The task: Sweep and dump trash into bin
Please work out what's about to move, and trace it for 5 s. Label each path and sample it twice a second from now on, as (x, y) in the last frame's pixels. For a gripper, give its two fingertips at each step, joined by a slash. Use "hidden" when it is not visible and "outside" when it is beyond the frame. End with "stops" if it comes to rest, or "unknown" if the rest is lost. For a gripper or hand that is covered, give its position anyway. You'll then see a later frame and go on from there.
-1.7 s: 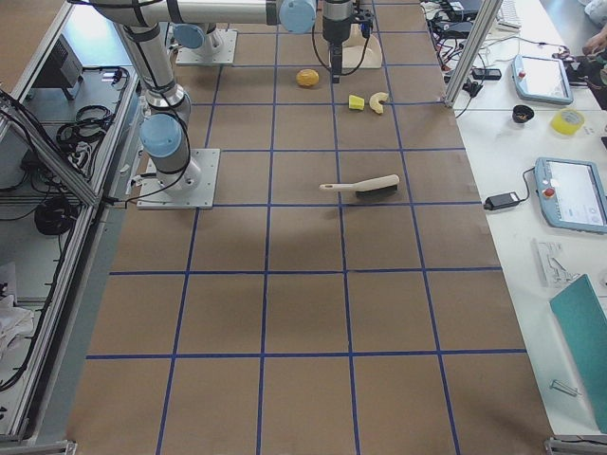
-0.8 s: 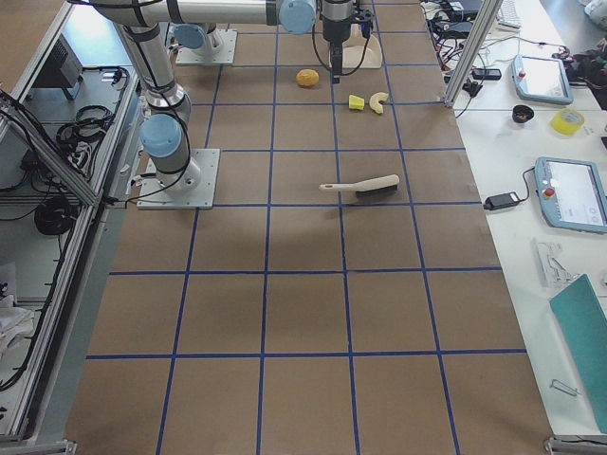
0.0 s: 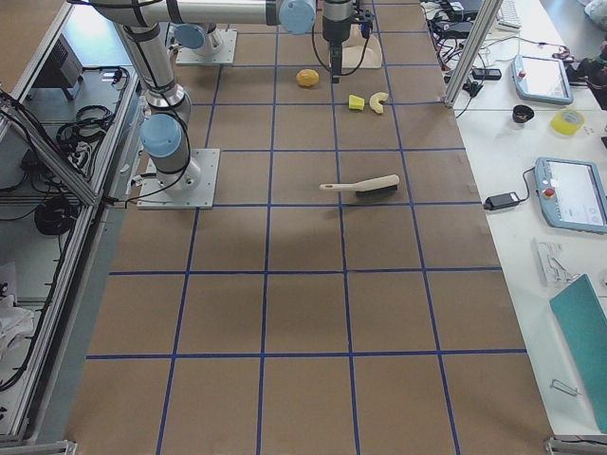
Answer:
robot's left gripper: (326, 2)/(326, 15) (329, 0)/(329, 13) outside outside outside outside outside outside (352, 0)/(371, 1) (360, 9)/(378, 8) (352, 12)/(370, 13)
robot's right gripper: (334, 65)/(335, 83) (335, 67)/(336, 85) (340, 84)/(344, 103) (345, 123)/(351, 144) (342, 150)/(349, 171) (329, 168)/(335, 189) (332, 176)/(338, 196) (330, 180)/(336, 199) (329, 186)/(333, 198) (331, 188)/(332, 195) (338, 186)/(340, 192)

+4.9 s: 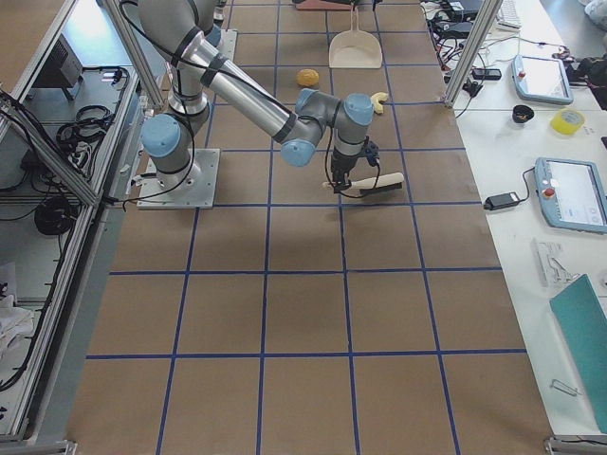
beige hand brush with black bristles: (370, 184) (376, 166) (381, 148) (382, 138) (379, 135) (376, 132) (371, 129) (364, 124) (358, 119) (356, 115) (362, 112)
beige dustpan: (356, 46) (356, 46) (356, 46) (359, 47) (367, 47) (374, 48) (379, 51) (379, 58) (380, 65) (379, 71) (376, 76)
robot's left gripper: (355, 12)/(373, 12) (347, 15)/(365, 16) (346, 19)/(364, 20) (345, 22)/(359, 23) (352, 20)/(359, 20) (365, 19)/(372, 18) (370, 26)/(377, 26) (368, 28)/(375, 29) (369, 36)/(376, 37) (372, 40)/(378, 40) (366, 45)/(373, 45)
robot's right gripper: (334, 187)/(336, 193) (348, 172)/(350, 178) (350, 144)/(351, 149) (346, 140)/(347, 145) (342, 136)/(343, 141) (340, 130)/(341, 135) (339, 128)/(340, 133) (332, 119)/(332, 124) (324, 113)/(324, 117) (325, 111)/(325, 115) (332, 108)/(331, 113)

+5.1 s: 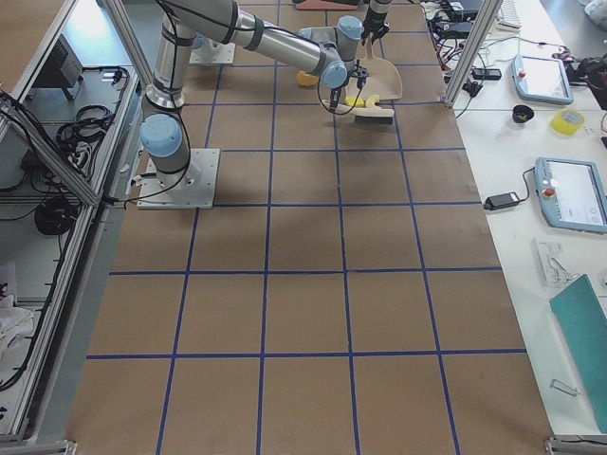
beige hand brush with black bristles: (363, 112) (359, 102) (356, 93) (356, 89) (352, 85) (349, 81) (336, 82) (318, 85) (308, 88) (307, 87) (308, 83)
beige dustpan: (375, 77) (370, 77) (366, 79) (363, 82) (367, 79) (371, 76) (370, 62) (365, 45) (351, 35) (333, 35) (324, 38)
yellow sponge piece: (355, 101) (349, 99) (344, 96) (342, 92) hidden hidden hidden hidden (341, 42) (324, 41) (316, 45)
pale curved bread piece: (372, 101) (368, 95) (365, 89) (366, 85) (371, 84) (377, 84) (376, 70) (372, 51) (358, 40) (339, 39) (331, 42)
robot's left gripper: (364, 45)/(371, 45) (362, 42)/(369, 42) (359, 46)/(366, 47) (356, 52)/(363, 53) (360, 55)/(367, 56) (361, 54)/(368, 55) (363, 42)/(370, 43) (359, 22)/(367, 22) (345, 13)/(352, 14) (327, 13)/(334, 14) (318, 8)/(325, 8)
robot's right gripper: (332, 108)/(332, 112) (328, 98)/(328, 102) (326, 88)/(325, 93) (326, 83)/(324, 87) (321, 81)/(320, 85) (315, 74)/(314, 77) (303, 74)/(303, 77) (284, 72)/(283, 75) (274, 82)/(273, 85) (274, 80)/(273, 84) (278, 76)/(277, 80)

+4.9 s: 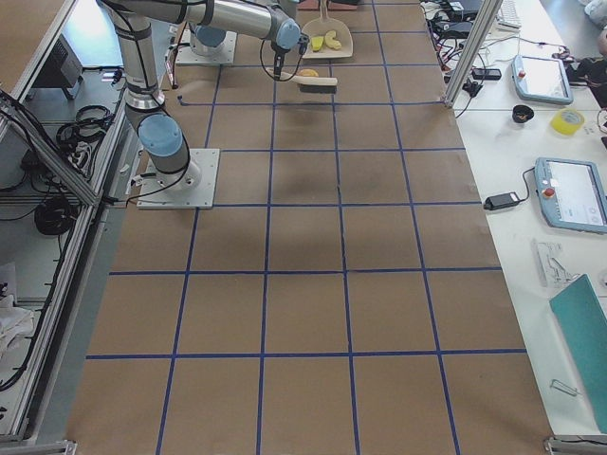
beige hand brush with black bristles: (308, 82) (307, 83) (305, 84) (307, 78) (311, 71) (314, 69) (317, 69) (323, 73) (338, 89) (353, 106) (371, 128)
beige dustpan: (325, 36) (321, 45) (317, 53) (316, 60) (317, 66) (320, 66) (323, 65) (327, 57) (332, 38) (337, 21) hidden
yellow sponge piece: (317, 43) (313, 51) (308, 60) (307, 66) (307, 71) hidden hidden hidden hidden hidden hidden
pale curved bread piece: (332, 40) (328, 48) (323, 57) (323, 63) (323, 68) hidden hidden hidden hidden hidden hidden
orange bread roll: (307, 78) (308, 77) (308, 77) (310, 72) (312, 66) (315, 65) (318, 65) (320, 65) hidden hidden hidden
robot's left gripper: (320, 9)/(327, 9) (315, 12)/(322, 13) (310, 25)/(317, 25) (310, 29)/(317, 29) (312, 38)/(318, 39) (317, 45)/(324, 46) (320, 47)/(327, 47) (322, 40)/(329, 41) (325, 29)/(332, 30) (327, 0)/(334, 1) outside
robot's right gripper: (278, 77)/(277, 81) (277, 80)/(276, 84) (275, 80)/(274, 83) (278, 71)/(277, 75) (281, 63)/(280, 67) (282, 66)/(281, 70) (284, 64)/(283, 68) (289, 64)/(289, 68) (299, 73)/(299, 77) (317, 100)/(316, 105) (334, 123)/(335, 129)

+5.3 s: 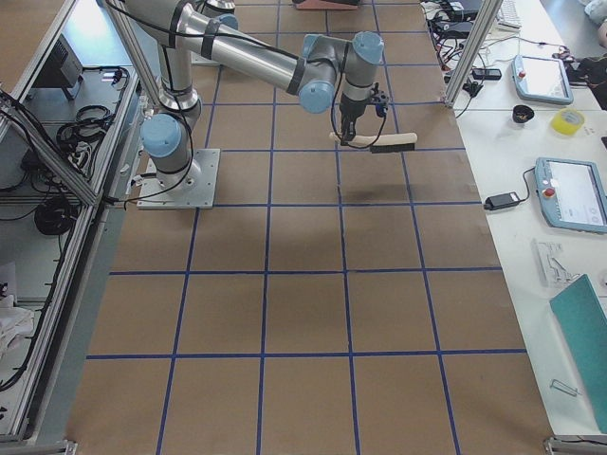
beige hand brush with black bristles: (381, 141) (379, 158) (377, 174) (374, 184) (372, 187) (369, 190) stops
robot's right gripper: (343, 140)/(343, 145) (344, 157)/(344, 163) (342, 172)/(342, 177) (333, 182)/(333, 188) (332, 186)/(332, 191) (332, 186)/(332, 192) (332, 186)/(332, 191) (333, 184)/(333, 192) (333, 181)/(334, 194) (340, 177)/(341, 192) (349, 152)/(350, 173)

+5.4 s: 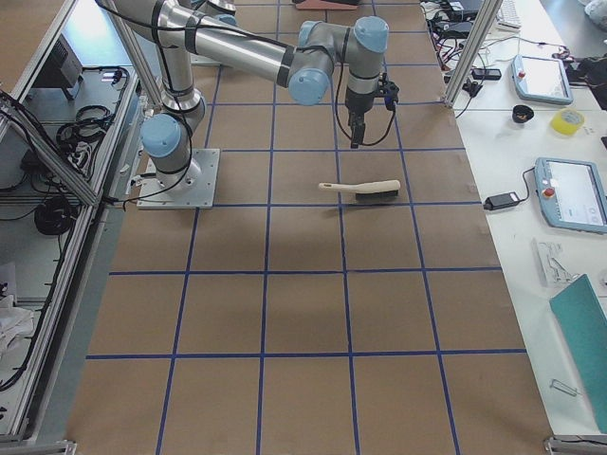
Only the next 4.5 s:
beige dustpan: hidden hidden hidden hidden hidden (382, 12) (376, 23) (371, 32) (368, 38) (365, 44)
robot's left gripper: outside outside outside outside outside outside outside (365, 11)/(371, 12) (362, 16)/(369, 17) (360, 19)/(367, 19)
robot's right gripper: (352, 126)/(354, 147) (345, 100)/(348, 119) (338, 81)/(341, 99) (333, 79)/(335, 97) stops

